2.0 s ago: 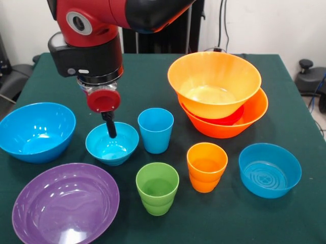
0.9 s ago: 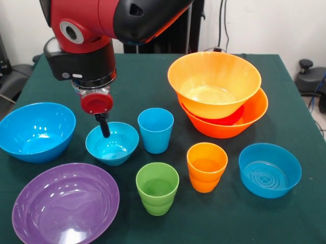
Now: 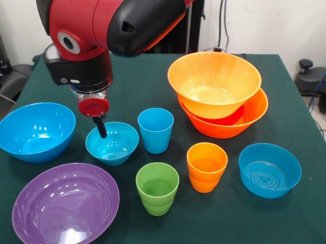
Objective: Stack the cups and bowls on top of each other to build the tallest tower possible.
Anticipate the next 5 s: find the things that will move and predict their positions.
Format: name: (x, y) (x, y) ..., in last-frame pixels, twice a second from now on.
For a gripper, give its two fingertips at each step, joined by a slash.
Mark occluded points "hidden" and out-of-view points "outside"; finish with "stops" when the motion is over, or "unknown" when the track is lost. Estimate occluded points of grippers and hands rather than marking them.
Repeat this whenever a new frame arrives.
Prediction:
small blue striped bowl: (112, 143) (112, 143) (112, 143) (112, 143) (111, 142) (108, 145) (101, 136) (111, 108) (145, 71) (184, 35) (216, 17)
robot gripper: (104, 137)/(103, 126) (105, 138)/(105, 127) (104, 140)/(104, 129) (102, 144)/(103, 134) (105, 147)/(105, 140) (106, 142)/(106, 139) (104, 130)/(104, 127) (115, 104)/(115, 100) (147, 70)/(146, 67) (182, 37)/(182, 34) (211, 18)/(211, 15)

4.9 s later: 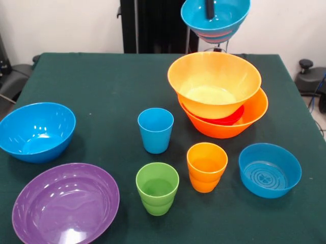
small blue striped bowl: (215, 18) (213, 18) (203, 29) (194, 47) (191, 60) (193, 61) (193, 63) (196, 67) (198, 67) (199, 73) (202, 90)
robot gripper: (210, 18)/(210, 16) (210, 19)/(210, 16) (203, 31)/(204, 28) (196, 50)/(197, 46) (195, 62)/(195, 59) (197, 63)/(198, 59) (197, 64)/(198, 61) (199, 68)/(199, 65) (201, 68)/(201, 64) (199, 67)/(201, 62) (200, 67)/(203, 59)

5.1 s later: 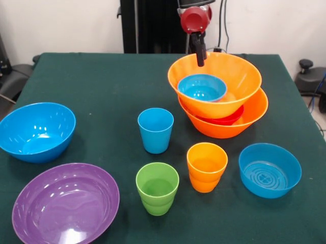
robot gripper: (201, 66)/(204, 59) (210, 63)/(212, 55) (203, 56)/(205, 49) (148, 54)/(155, 46) (100, 58)/(111, 49) (83, 88)/(94, 75) (71, 127)/(81, 110) (44, 147)/(54, 128) (37, 139)/(46, 119) (46, 117)/(55, 98) (44, 106)/(52, 86)

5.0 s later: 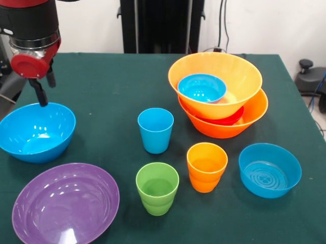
robot gripper: (44, 106)/(52, 86) (42, 101)/(52, 82) (43, 100)/(53, 82) (47, 105)/(57, 88) (51, 115)/(61, 98) (52, 120)/(62, 103) (53, 123)/(62, 106) (54, 124)/(64, 107) (55, 125)/(65, 108) (54, 124)/(63, 107) (46, 118)/(57, 100)

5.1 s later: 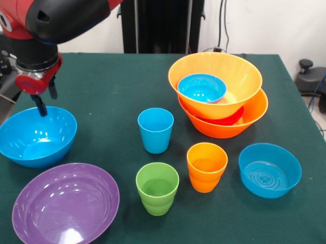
robot gripper: (44, 115)/(55, 98) (37, 110)/(48, 94) (37, 109)/(48, 92) (37, 108)/(49, 92) (40, 110)/(52, 94) (47, 115)/(59, 99) (52, 119)/(63, 103) (53, 122)/(64, 106) (53, 125)/(65, 109) (54, 126)/(66, 111) (54, 130)/(65, 114)

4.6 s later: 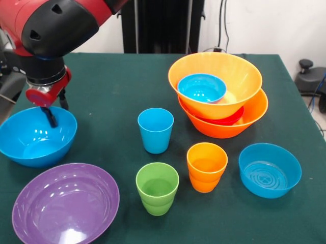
large blue bowl: (38, 137) (39, 135) (46, 135) (35, 141) (38, 140) (53, 100) (85, 58) (134, 30) (173, 15) (191, 10) (188, 18)
robot gripper: (55, 127)/(66, 111) (54, 131)/(65, 115) (51, 133)/(55, 128) (49, 131)/(52, 126) (58, 129)/(60, 124) (74, 93)/(77, 88) (104, 53)/(106, 49) (148, 21)/(151, 18) outside outside outside

